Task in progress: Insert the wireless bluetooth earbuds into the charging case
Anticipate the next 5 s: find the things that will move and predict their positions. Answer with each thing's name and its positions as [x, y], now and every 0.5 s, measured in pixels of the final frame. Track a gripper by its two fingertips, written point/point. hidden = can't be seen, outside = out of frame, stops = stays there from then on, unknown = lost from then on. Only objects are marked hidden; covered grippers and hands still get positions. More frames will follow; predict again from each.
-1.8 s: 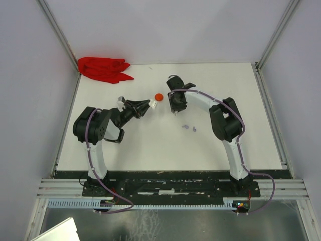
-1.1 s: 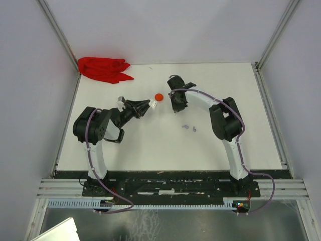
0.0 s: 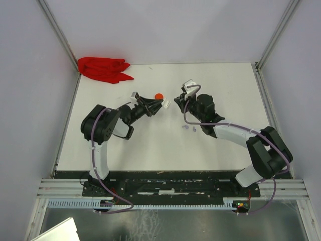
robot's right gripper: [175, 98]/[176, 98] [169, 97]/[169, 97] [167, 100]/[167, 100] [167, 102]/[168, 102] [168, 102]/[168, 102] [168, 102]/[169, 101] [168, 104]/[171, 100] [166, 102]/[176, 92] [178, 93]/[195, 86] [174, 111]/[188, 103] [168, 108]/[181, 99]

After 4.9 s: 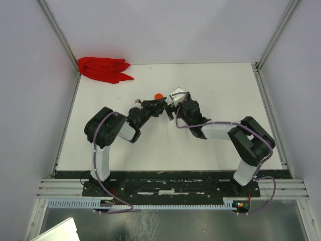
white charging case: [169, 101] [168, 103] [168, 105] [168, 107] [167, 108] [166, 108] [163, 108] hidden hidden hidden hidden
robot's left gripper: [168, 100]/[166, 98] [167, 101]/[166, 99] [166, 104]/[164, 102] [166, 107]/[167, 104] [163, 106]/[164, 104] [162, 107]/[164, 105] [156, 105]/[160, 101] [132, 95]/[136, 88] [126, 107]/[130, 99] [124, 108]/[129, 100] [124, 109]/[128, 101]
robot's right gripper: [168, 108]/[181, 100] [169, 105]/[183, 96] [176, 103]/[191, 96] [183, 107]/[199, 102] [181, 109]/[197, 103] [181, 109]/[196, 103] [178, 109]/[193, 104] [155, 110]/[167, 103] [143, 117]/[154, 109] [142, 115]/[153, 106] [141, 111]/[152, 102]

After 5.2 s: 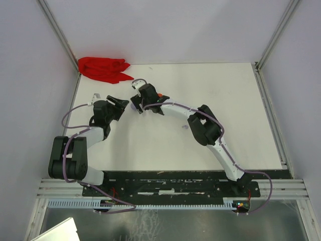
purple charging case: [135, 106] [134, 105] [133, 105] [133, 105] [133, 105] hidden hidden hidden [153, 122] stops
robot's left gripper: [123, 109]/[127, 101] [121, 110]/[125, 102] [118, 110]/[122, 102] [116, 110]/[119, 102] [116, 112]/[119, 103] [115, 112]/[119, 104] [119, 113]/[122, 105] [122, 112]/[125, 105] [128, 112]/[131, 105] [138, 112]/[141, 105] [139, 112]/[143, 105]
robot's right gripper: [140, 107]/[151, 99] [138, 104]/[150, 97] [129, 105]/[141, 98] [128, 108]/[140, 102] [130, 109]/[139, 104] [133, 108]/[140, 104] [145, 120]/[151, 114] [152, 126]/[158, 117] [155, 123]/[164, 114] [156, 124]/[167, 117] [158, 126]/[170, 119]

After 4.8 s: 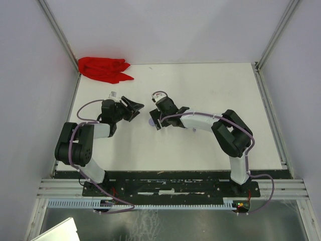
purple charging case: [153, 122] [153, 122] [150, 121] [149, 120] [149, 120] [149, 120] [149, 120] hidden hidden [161, 107] [162, 113]
robot's left gripper: [139, 112]/[143, 105] [139, 112]/[143, 105] [139, 112]/[143, 105] [138, 111]/[142, 104] [137, 109]/[140, 102] [134, 108]/[138, 102] [130, 108]/[134, 101] [129, 109]/[132, 102] [129, 109]/[133, 102] [136, 109]/[139, 103] [152, 112]/[154, 107]
robot's right gripper: [157, 125]/[169, 119] [159, 125]/[171, 119] [157, 123]/[169, 117] [157, 118]/[169, 113] [156, 116]/[168, 109] [148, 122]/[158, 113] [146, 125]/[155, 116] [147, 125]/[153, 118] [147, 123]/[153, 117] [156, 113]/[161, 107] [161, 118]/[165, 112]

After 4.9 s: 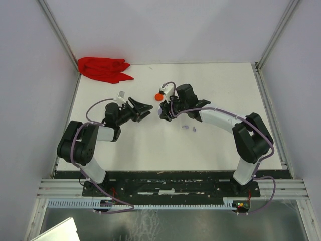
purple charging case: [162, 112] [162, 114] [161, 114] [161, 114] [161, 114] [162, 115] [164, 114] [165, 112] [164, 110] [162, 106] [160, 105]
robot's left gripper: [150, 112]/[152, 107] [156, 111]/[158, 107] [158, 113]/[160, 109] [159, 113]/[161, 110] [160, 113]/[161, 111] [161, 113]/[161, 112] [162, 112]/[162, 111] [163, 110]/[163, 109] [163, 108]/[163, 107] [158, 102]/[158, 101] [158, 103]/[158, 102]
robot's right gripper: [161, 117]/[166, 110] [161, 119]/[165, 113] [160, 119]/[165, 113] [160, 119]/[165, 113] [160, 119]/[165, 113] [161, 119]/[166, 112] [165, 108]/[176, 99] [167, 112]/[180, 106] [169, 114]/[181, 108] [182, 122]/[195, 118] [189, 128]/[202, 124]

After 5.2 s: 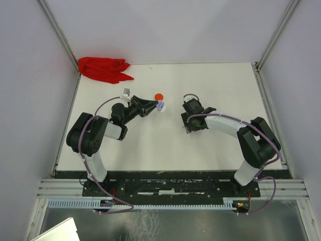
robot's right gripper: [190, 130]/[202, 126] [188, 129]/[200, 125] [186, 121]/[197, 118] [186, 117]/[198, 113] [181, 120]/[188, 115] [180, 125]/[187, 121] [181, 125]/[187, 120] [181, 123]/[185, 119] [182, 122]/[185, 120] [183, 121]/[185, 120] [178, 104]/[179, 103]

